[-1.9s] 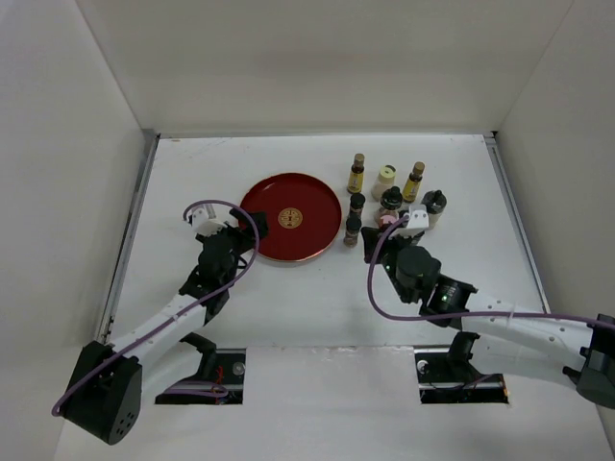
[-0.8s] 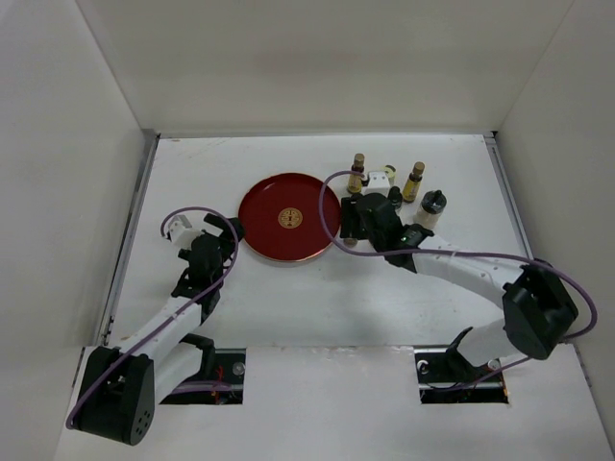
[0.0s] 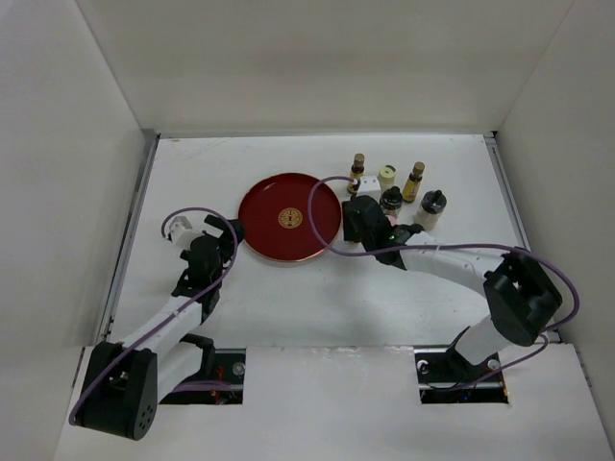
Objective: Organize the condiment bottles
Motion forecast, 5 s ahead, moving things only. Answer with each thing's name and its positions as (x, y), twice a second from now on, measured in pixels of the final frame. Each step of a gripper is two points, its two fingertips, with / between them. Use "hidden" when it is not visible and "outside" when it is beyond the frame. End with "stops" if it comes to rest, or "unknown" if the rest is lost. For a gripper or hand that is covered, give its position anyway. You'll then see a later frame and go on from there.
small black-capped spice jar: (353, 230) (287, 185) (259, 197) hidden (248, 205) stops
small black-capped spice jar: hidden hidden (357, 207) (357, 207) hidden (357, 207) (357, 207) (357, 207) hidden hidden (266, 196)
robot's right gripper: (347, 223)/(362, 222) (283, 176)/(298, 174) (249, 195)/(262, 191) (243, 204)/(259, 198) (253, 193)/(276, 188) (332, 178)/(349, 178) (346, 191)/(369, 191) (351, 199)/(366, 199) (301, 164)/(316, 163) (261, 175)/(275, 172) (261, 185)/(275, 183)

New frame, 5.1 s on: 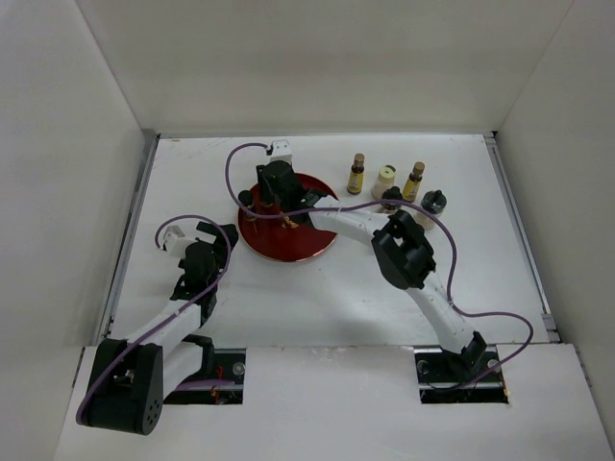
yellow-label sauce bottle: (357, 174) (357, 174) (357, 174) (357, 174) (357, 174) (357, 174) (357, 174) (328, 161) (288, 168) (286, 175) (284, 181)
robot's right gripper: (262, 186)/(275, 183) (260, 188)/(277, 185) (264, 192)/(285, 189) (266, 175)/(285, 174) (339, 152)/(357, 154) (353, 152)/(370, 153) (356, 157)/(365, 158) (342, 139)/(353, 139) (284, 151)/(293, 149) (281, 159)/(291, 157) (275, 170)/(294, 167)

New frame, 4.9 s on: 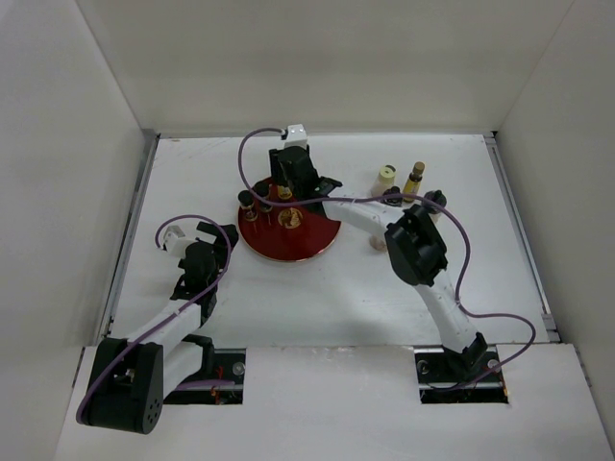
pink-capped shaker jar: (383, 234) (383, 234) (383, 234) (383, 234) (375, 223) (335, 180) (320, 185) (309, 188) stops
robot's right gripper: (275, 168)/(293, 165) (282, 156)/(307, 153) (373, 191)/(391, 193) (376, 214)/(399, 216) (379, 218)/(395, 219) (325, 164)/(341, 164) (308, 171)/(324, 170) (301, 177)/(321, 176) (336, 171)/(346, 171) (386, 193)/(412, 197) (381, 194)/(403, 197)

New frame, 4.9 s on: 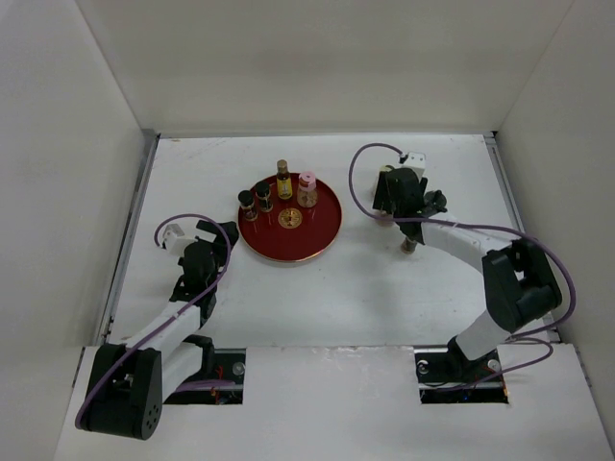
black-lidded jar of tan seasoning: (389, 206) (388, 204) (313, 209) (270, 218) (260, 226) stops
small black-capped spice jar: (412, 239) (412, 239) (412, 239) hidden hidden hidden (412, 239) (411, 238) (370, 221) hidden (281, 214)
robot's right gripper: (381, 196)/(405, 199) (382, 194)/(403, 196) (306, 195)/(327, 192) (258, 211)/(278, 204) (246, 222)/(271, 213) (314, 196)/(323, 195) (414, 217)/(438, 225) (408, 228)/(426, 232) (377, 216)/(393, 218) (281, 203)/(296, 200) (274, 205)/(289, 202)

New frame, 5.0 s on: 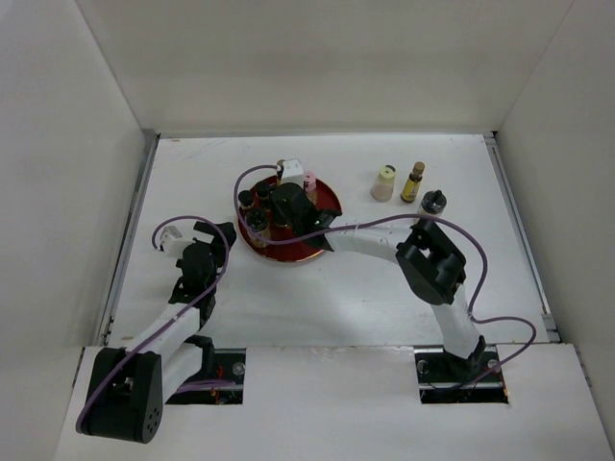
black-lidded jar of white seasoning: (430, 209) (430, 209) (430, 209) hidden (430, 209) (430, 209) (378, 199) (318, 207) (295, 230) (285, 241) (285, 241)
robot's right gripper: (274, 205)/(289, 202) (272, 206)/(291, 201) (280, 194)/(303, 190) (376, 186)/(388, 189) (420, 198)/(447, 207) (426, 197)/(446, 205) (389, 192)/(412, 196) (312, 196)/(334, 194) (281, 226)/(302, 218) (272, 235)/(298, 225) (295, 222)/(325, 213)

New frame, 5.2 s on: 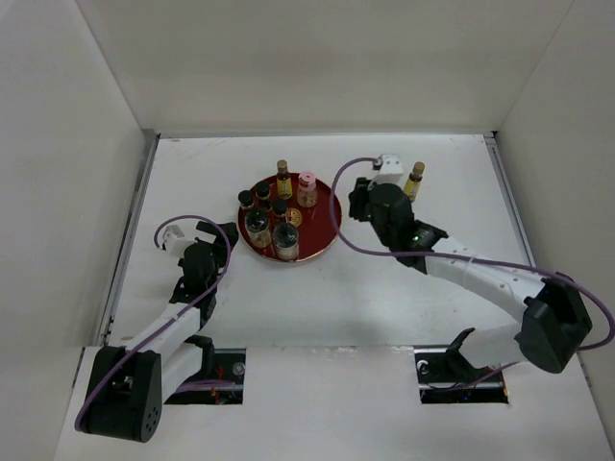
yellow-label sauce bottle: (413, 182) (413, 182) (413, 182) (413, 183) (409, 187) (343, 206) (304, 211) stops
robot's right gripper: (350, 193)/(361, 193) (409, 162)/(433, 168) (410, 161)/(432, 166) (414, 168)/(424, 170) (412, 174)/(423, 176) (330, 194)/(341, 192) (301, 199)/(311, 197) (293, 197)/(313, 194) (295, 198)/(319, 194) (370, 173)/(393, 176) (376, 168)/(400, 170)

